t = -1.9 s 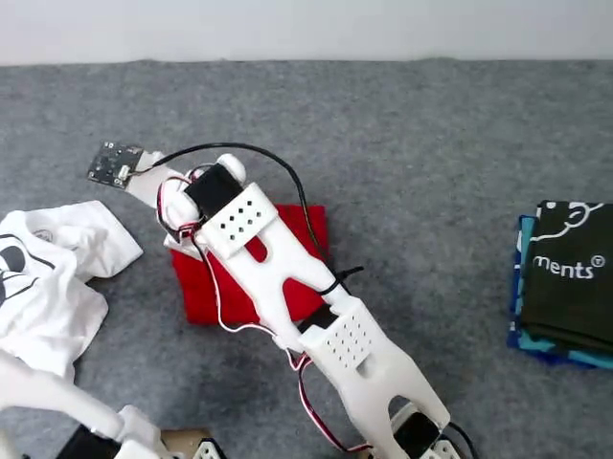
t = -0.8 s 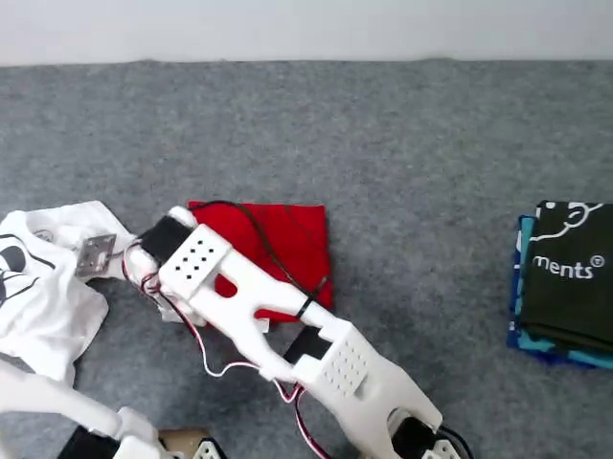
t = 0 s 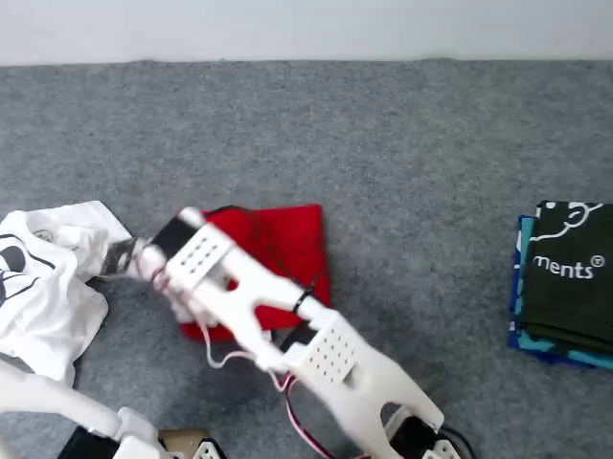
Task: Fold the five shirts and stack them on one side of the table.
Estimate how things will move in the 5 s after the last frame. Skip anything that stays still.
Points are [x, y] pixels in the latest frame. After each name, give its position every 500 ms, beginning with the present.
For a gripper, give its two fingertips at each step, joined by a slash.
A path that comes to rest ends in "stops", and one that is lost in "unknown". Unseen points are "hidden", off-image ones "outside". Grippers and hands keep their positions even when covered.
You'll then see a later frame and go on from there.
red shirt: [251, 271] [248, 279] [251, 273] [253, 269] [253, 269] [253, 269] [253, 269] [253, 269] [253, 268] [304, 254] [346, 236]
right gripper: [211, 314]/[216, 305] [220, 273]/[227, 264] [265, 244]/[273, 237] [270, 229]/[278, 222] [266, 236]/[282, 224] [270, 249]/[306, 241] [275, 265]/[312, 254] [280, 280]/[313, 265] [284, 288]/[307, 274] [350, 255]/[361, 246] [402, 220]/[408, 210]

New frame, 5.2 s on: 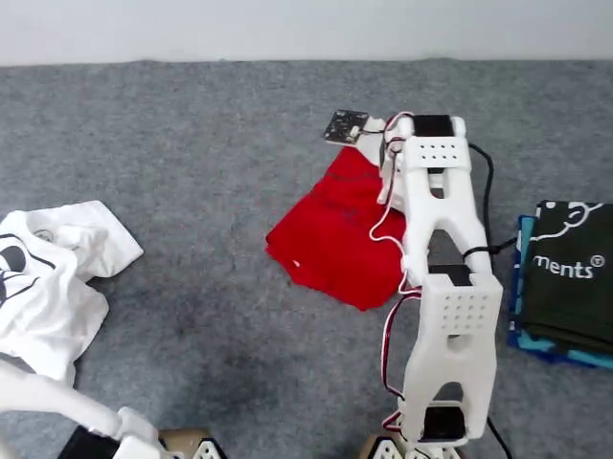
red shirt: [352, 229] [352, 229] [352, 229] [352, 230] [352, 230] [350, 231] [376, 234] [458, 239] [540, 243] [575, 250] [578, 258]
right gripper: [408, 210]/[414, 201] [391, 203]/[414, 189] [359, 214]/[414, 210] [350, 222]/[402, 224] [344, 229]/[388, 236] [353, 233]/[372, 235] [382, 229]/[397, 229] [473, 234]/[486, 236] [563, 239]/[575, 242] [602, 248]/[611, 253] [605, 260]/[611, 266]

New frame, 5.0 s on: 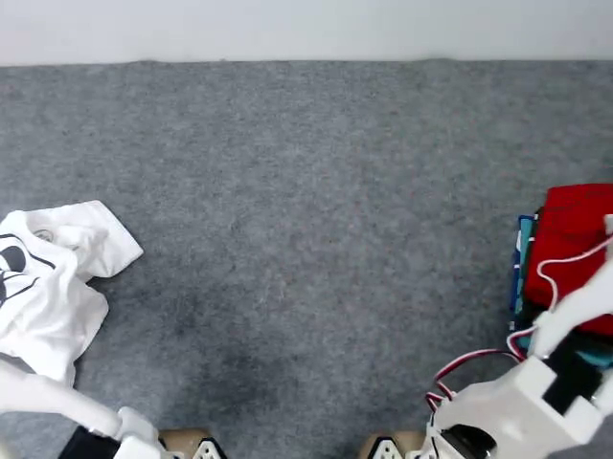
white printed shirt: [54, 282] [54, 282] [54, 282] [54, 282] [54, 282] [54, 282] [54, 282] [54, 282] [54, 282] [54, 282] [53, 269]
left gripper: outside outside outside outside outside outside outside outside [86, 354]/[34, 343] [75, 363]/[36, 350] [53, 308]/[43, 305]
right gripper: [605, 260]/[611, 266] [584, 279]/[609, 283] [601, 289]/[611, 294] outside outside outside outside outside [553, 286]/[578, 288] [548, 304]/[573, 306] [548, 304]/[573, 306]

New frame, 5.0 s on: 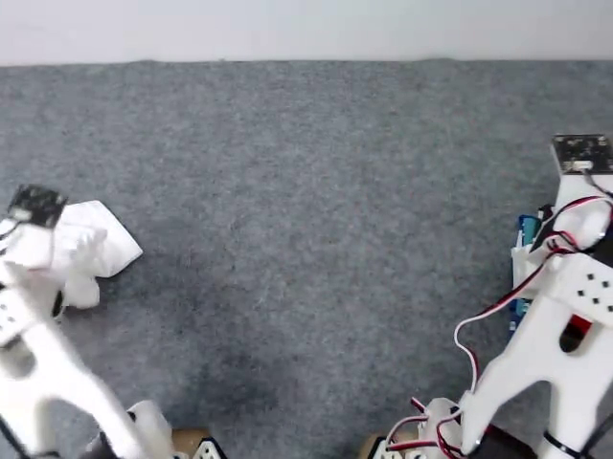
white printed shirt: [53, 269] [98, 253] [157, 265] [178, 276] [178, 276] [178, 276] [178, 276] [180, 264] [192, 256] [209, 232] [213, 228]
left gripper: [53, 308]/[43, 305] [130, 259]/[119, 252] [236, 250]/[198, 228] [214, 277]/[164, 251] [115, 318]/[73, 300] [57, 342]/[21, 330] [57, 342]/[21, 330] [90, 333]/[56, 304] [108, 288]/[87, 271] [136, 204]/[124, 197] [152, 220]/[131, 205]
right gripper: [548, 304]/[573, 306] [548, 304]/[573, 306] [548, 304]/[573, 306] [489, 311]/[517, 306] [392, 324]/[424, 306] [328, 333]/[358, 308] [317, 333]/[329, 323] [334, 235]/[343, 228] [342, 219]/[351, 211] [362, 211]/[371, 203] [367, 209]/[375, 202]

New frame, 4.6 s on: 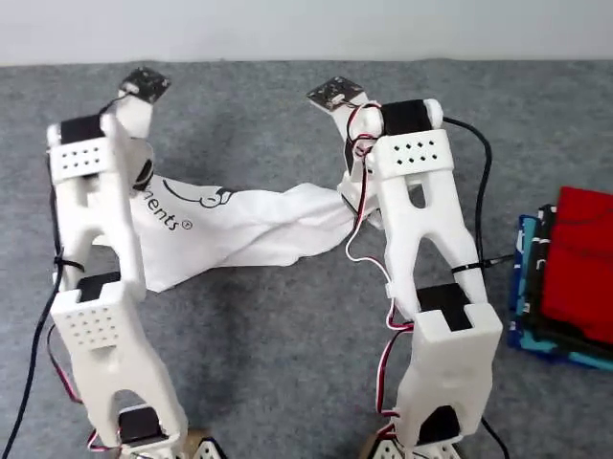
white printed shirt: [213, 227] [213, 228] [214, 229] [215, 229] [215, 228] [219, 225] [226, 220] [233, 215] [247, 208] [263, 201] [290, 209]
left gripper: [142, 186]/[131, 181] [155, 229]/[130, 211] [168, 272]/[130, 242] [170, 289]/[126, 253] [173, 291]/[147, 271] [161, 283]/[149, 274] [137, 266]/[126, 258] [112, 250]/[102, 242] [82, 227]/[72, 222] [51, 203]/[39, 201] [35, 195]/[18, 189]
right gripper: [367, 209]/[375, 202] [367, 209]/[375, 202] [367, 209]/[375, 202] [367, 209]/[375, 202] [367, 209]/[375, 202] [369, 201]/[379, 194] [374, 188]/[384, 180] [378, 175]/[389, 167] [402, 133]/[414, 125] [430, 85]/[445, 76] [489, 79]/[507, 71]

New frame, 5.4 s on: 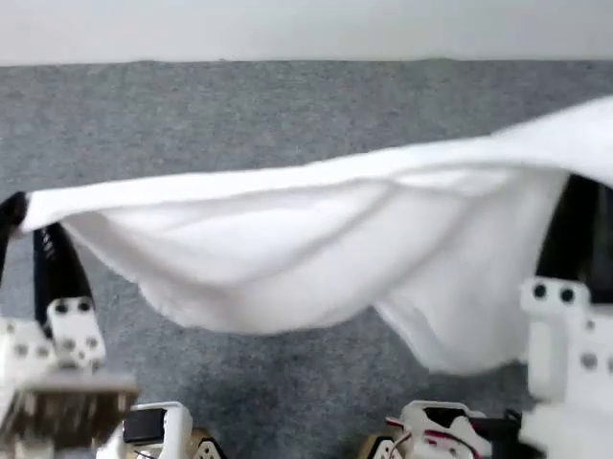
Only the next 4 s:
white printed shirt: [330, 241] [318, 272] [304, 254] [302, 232] [304, 221] [305, 240] [306, 266] [308, 274] [308, 274]
left gripper: [44, 212]/[21, 196] [60, 221]/[39, 205] [135, 166]/[122, 159] [156, 116]/[145, 108] [173, 111]/[162, 103] [177, 159]/[167, 152] [174, 226]/[164, 220] [168, 244]/[156, 239] [167, 256]/[153, 251]
right gripper: [586, 143]/[607, 140] [566, 147]/[583, 143] [456, 119]/[467, 111] [424, 89]/[434, 82] [419, 92]/[428, 84] [424, 156]/[434, 150] [431, 247]/[442, 241] [418, 333]/[429, 329] [418, 339]/[429, 336]

